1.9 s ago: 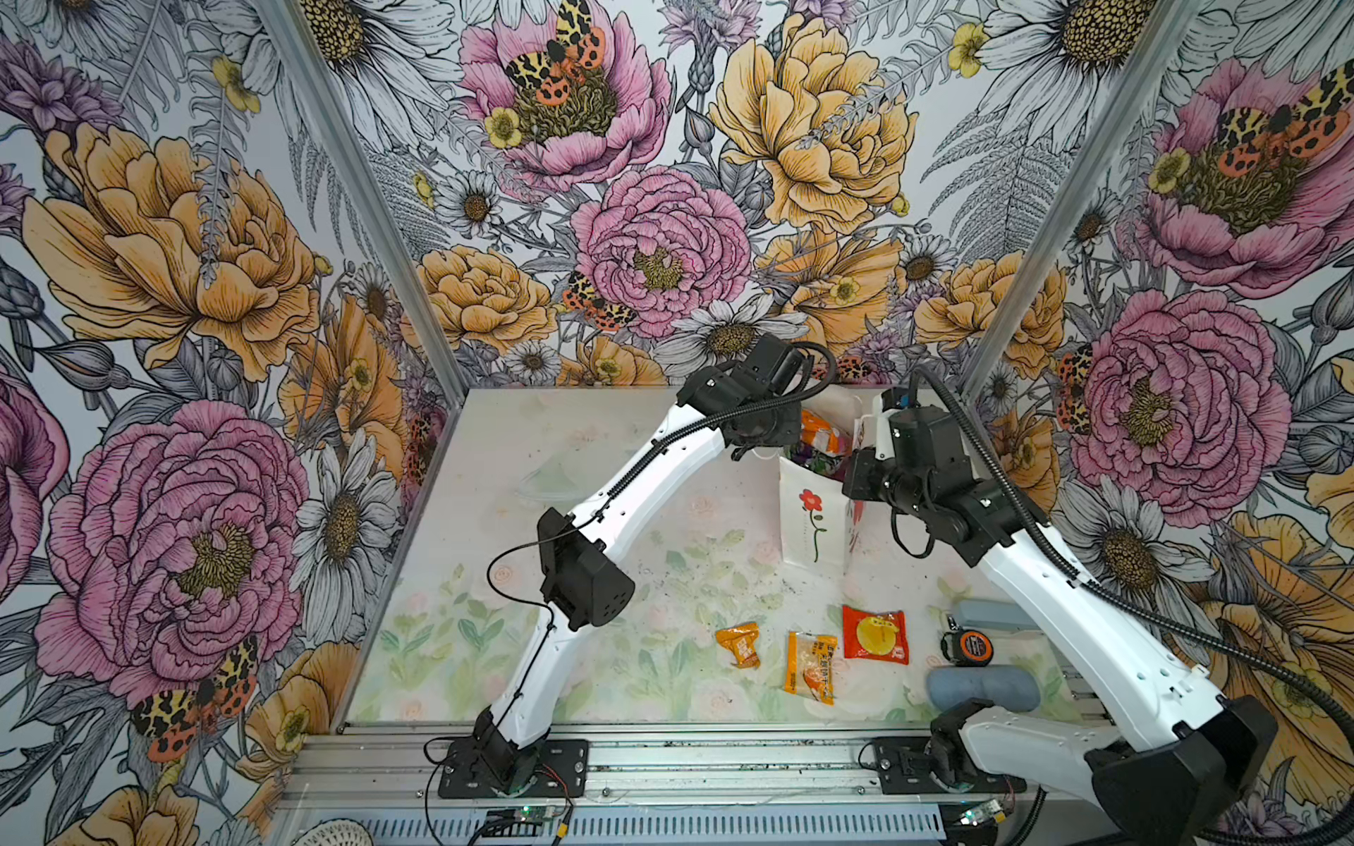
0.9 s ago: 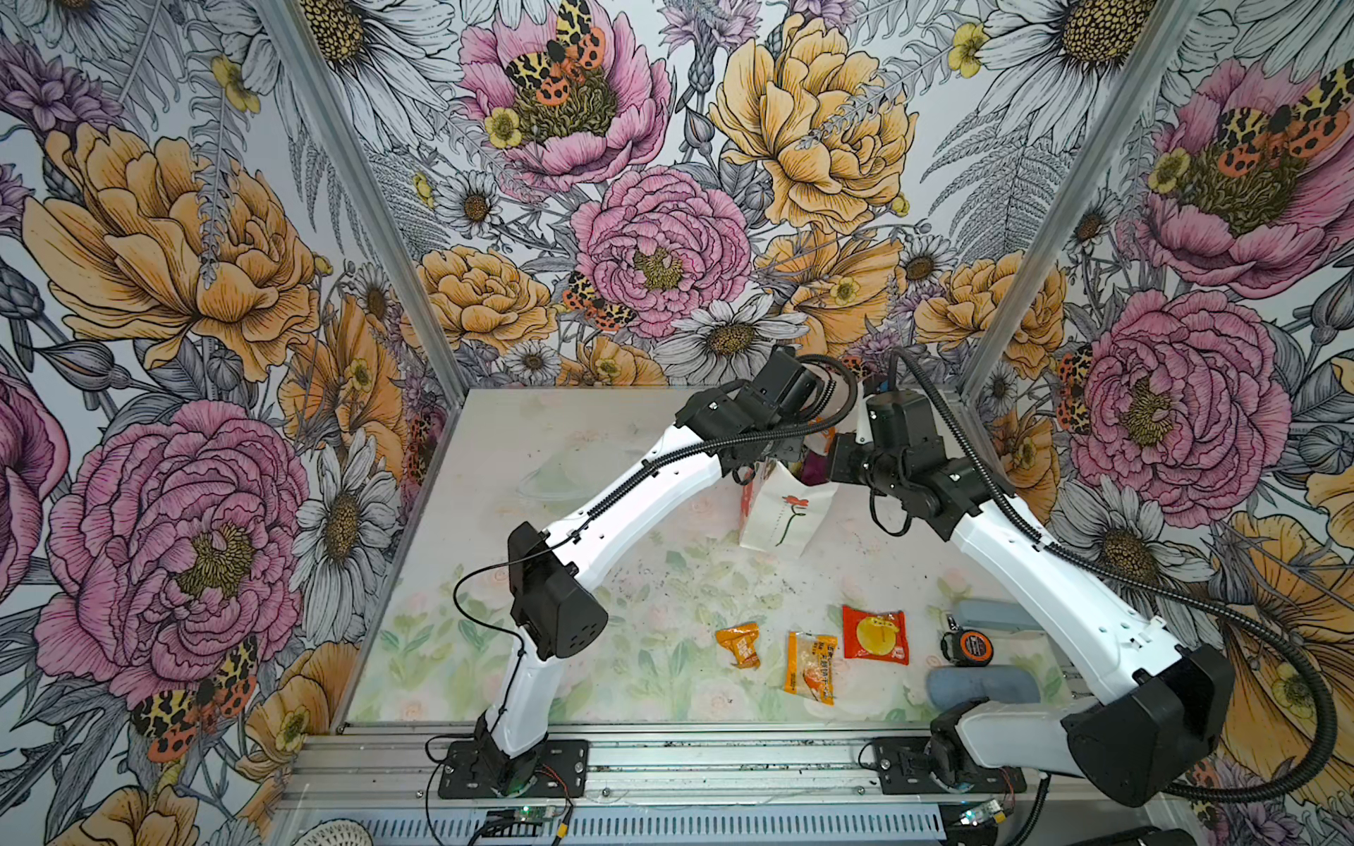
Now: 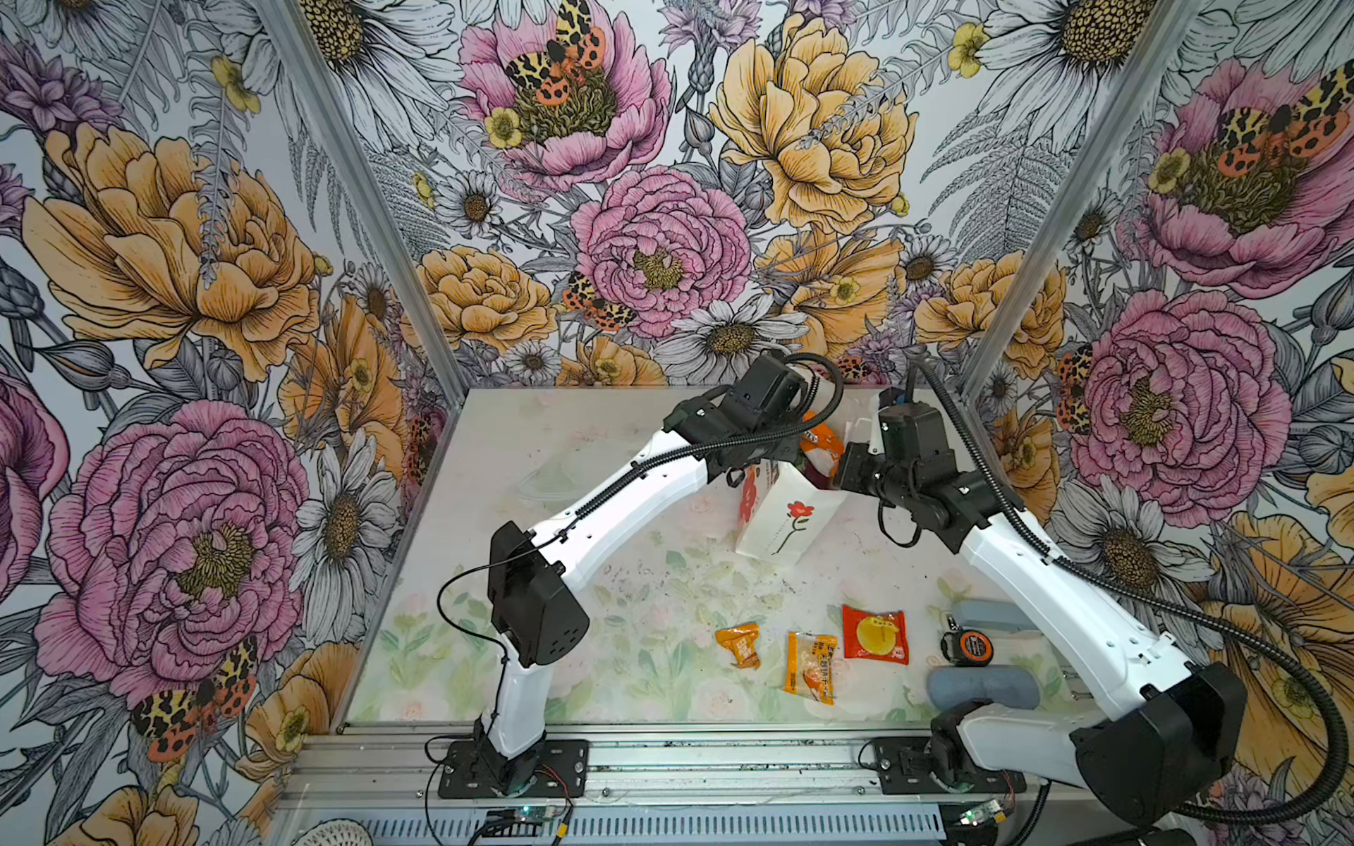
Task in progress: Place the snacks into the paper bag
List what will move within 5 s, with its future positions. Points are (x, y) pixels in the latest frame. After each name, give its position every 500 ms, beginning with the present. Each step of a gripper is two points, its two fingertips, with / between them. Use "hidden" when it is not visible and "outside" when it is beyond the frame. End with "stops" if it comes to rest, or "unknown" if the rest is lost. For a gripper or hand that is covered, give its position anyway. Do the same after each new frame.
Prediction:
robot's left gripper: (781, 431)/(782, 431) (751, 424)/(787, 428) (704, 478)/(750, 492) (759, 588)/(796, 622) (739, 631)/(780, 655) (723, 641)/(759, 653) (729, 641)/(762, 653) (731, 645)/(757, 654) (736, 646)/(746, 650) (726, 623)/(736, 627) (700, 521)/(711, 522)

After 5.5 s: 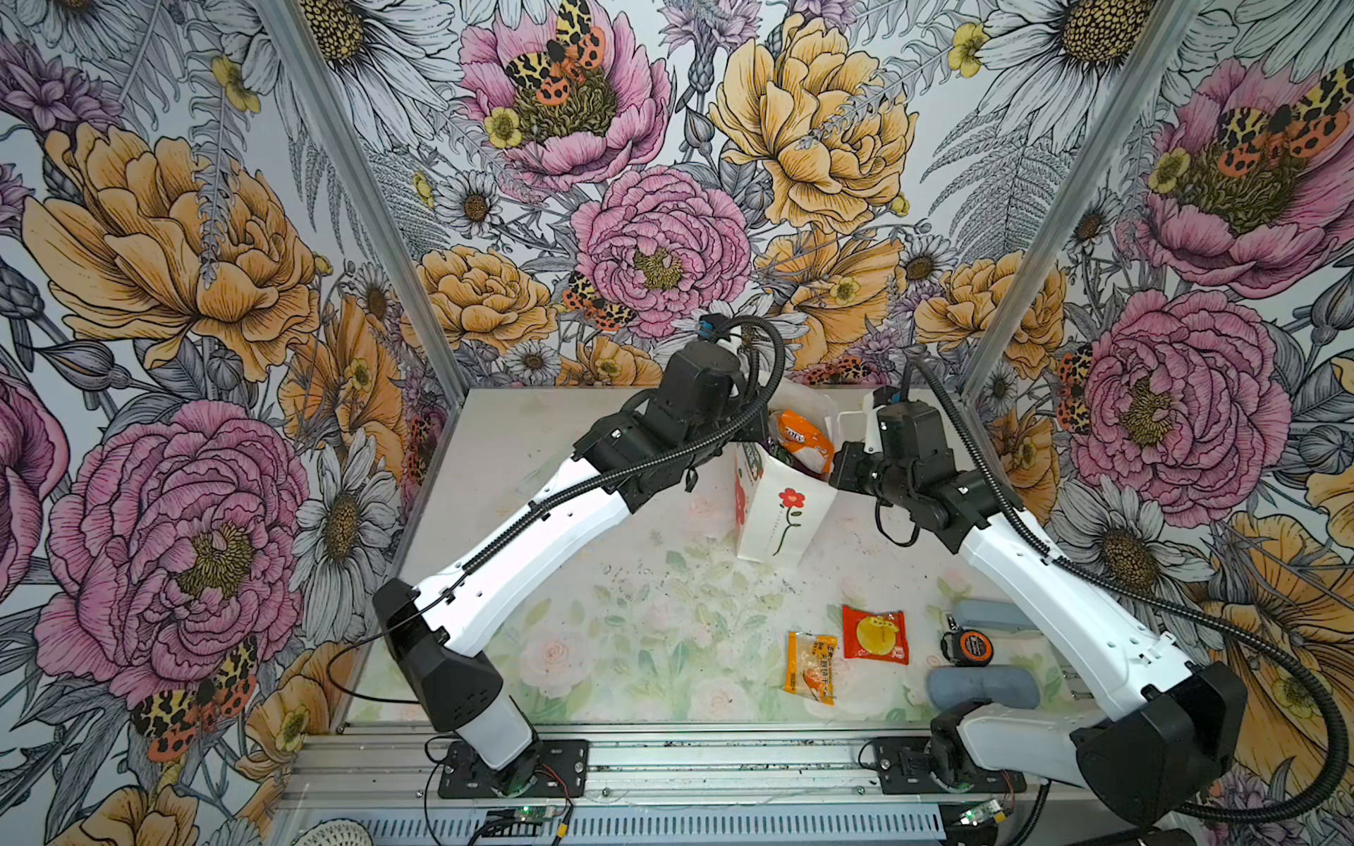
robot's left gripper: (755, 395)/(765, 395) (775, 400)/(785, 400) (764, 406)/(777, 405) (745, 396)/(781, 397) (693, 438)/(734, 446) (698, 529)/(737, 544) (764, 633)/(797, 668) (777, 661)/(804, 685) (783, 678)/(802, 691) (795, 678)/(798, 680) (777, 667)/(779, 669)

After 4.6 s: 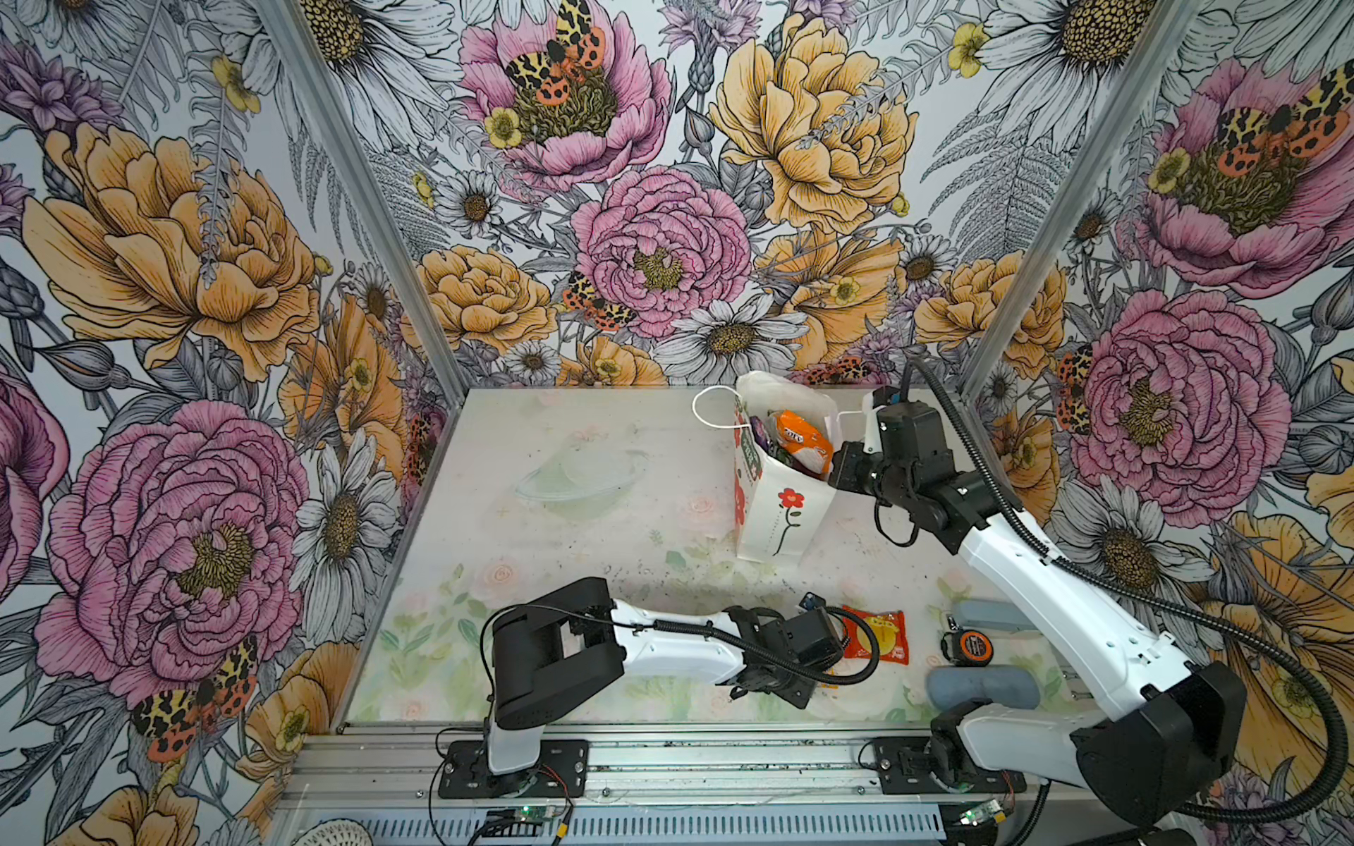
yellow-orange rectangular snack packet: hidden hidden (772, 584) (748, 477) (755, 414) (766, 401) (779, 412) hidden hidden hidden hidden
robot's left gripper: (795, 678)/(798, 680) (774, 663)/(777, 665) (757, 614)/(760, 615) (744, 513)/(747, 514) (748, 448)/(751, 448) (763, 427)/(766, 428) (777, 436)/(780, 436) (777, 442)/(781, 443) (771, 439)/(788, 442) (766, 458)/(792, 467) (770, 591)/(800, 611)

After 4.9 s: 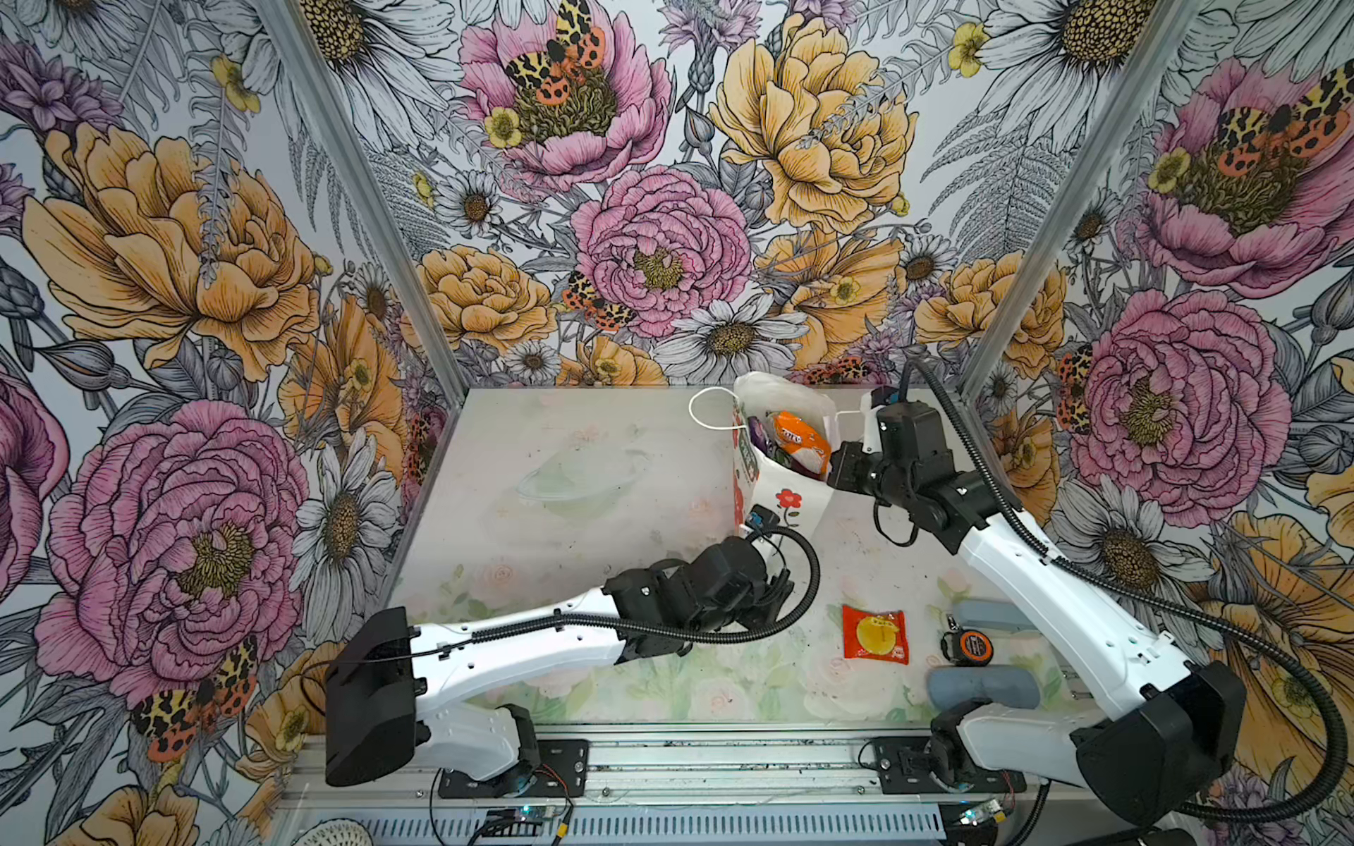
red and yellow snack packet: (874, 634) (874, 633) (874, 632) (874, 630) (857, 611) (840, 592) (823, 573) (788, 495) (772, 417) (774, 400) (779, 402)
robot's left gripper: (764, 572)/(793, 590) (831, 647)/(855, 683) (864, 640)/(877, 677) (867, 640)/(871, 649) (858, 631)/(860, 635) (811, 639)/(813, 642) (800, 599)/(803, 601) (775, 524)/(778, 526) (762, 446)/(765, 447) (772, 418)/(775, 418) (782, 415)/(784, 415)

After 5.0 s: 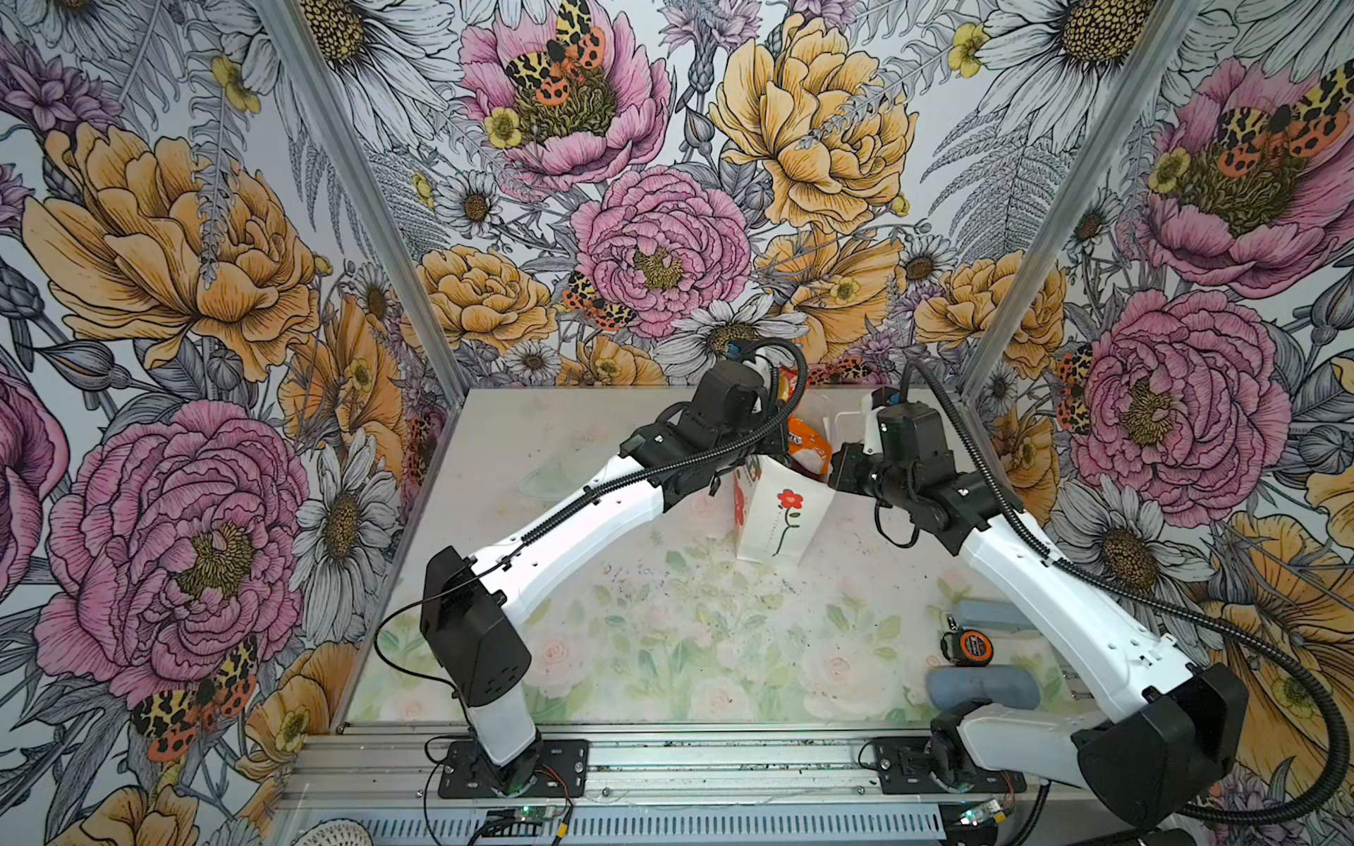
white paper bag with red flower: (785, 467) (785, 467) (785, 467) (785, 467) (784, 469) (782, 472) (779, 467) (753, 477) (743, 477) stops
red and yellow snack packet: (779, 402) hidden (762, 436) (763, 434) (764, 435) (763, 434) hidden hidden (719, 446) stops
robot's left gripper: (781, 415)/(784, 415) (775, 419)/(781, 418) (747, 405)/(781, 403) (705, 408)/(745, 401) (723, 422)/(757, 416) (745, 428)/(747, 427) (757, 427)/(758, 427) (722, 448)/(723, 448) (697, 428)/(723, 426) (680, 428)/(725, 423) (551, 428)/(618, 417)
robot's right gripper: (836, 457)/(838, 458) (835, 458)/(837, 458) (834, 458)/(836, 459) (834, 458)/(835, 458) (831, 459)/(832, 459) (828, 457)/(829, 457) (815, 412)/(816, 413) (785, 446)/(787, 446) (773, 429)/(803, 433) (795, 407)/(841, 413) (885, 442)/(940, 448)

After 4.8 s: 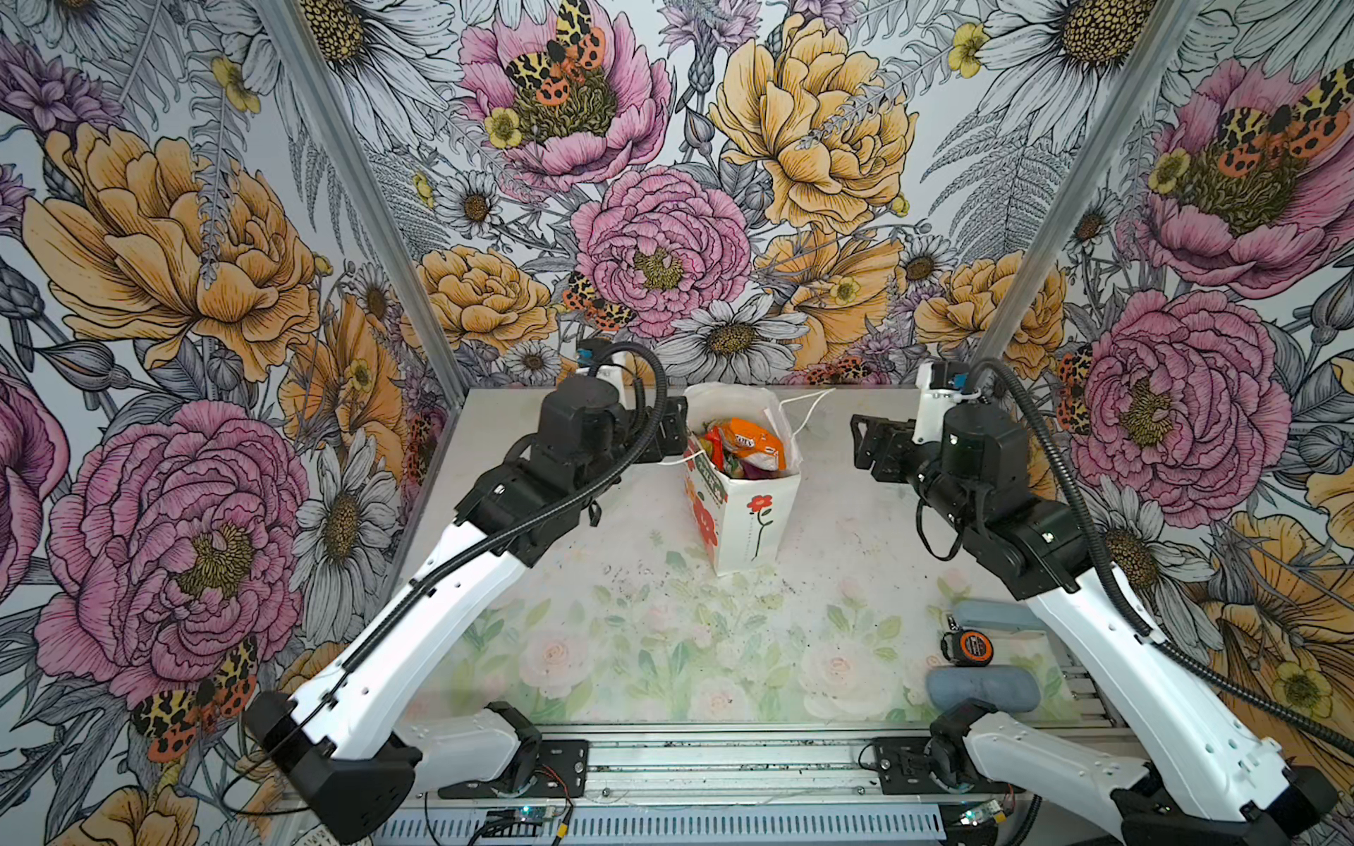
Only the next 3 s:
robot's left gripper: (623, 409)/(685, 403) (521, 495)/(586, 482) (506, 515)/(566, 504) (515, 509)/(571, 507) (512, 489)/(565, 486) stops
robot's right gripper: (856, 419)/(908, 424) (883, 482)/(937, 488) (886, 504)/(941, 510) (876, 499)/(930, 500) (889, 490)/(942, 493) stops

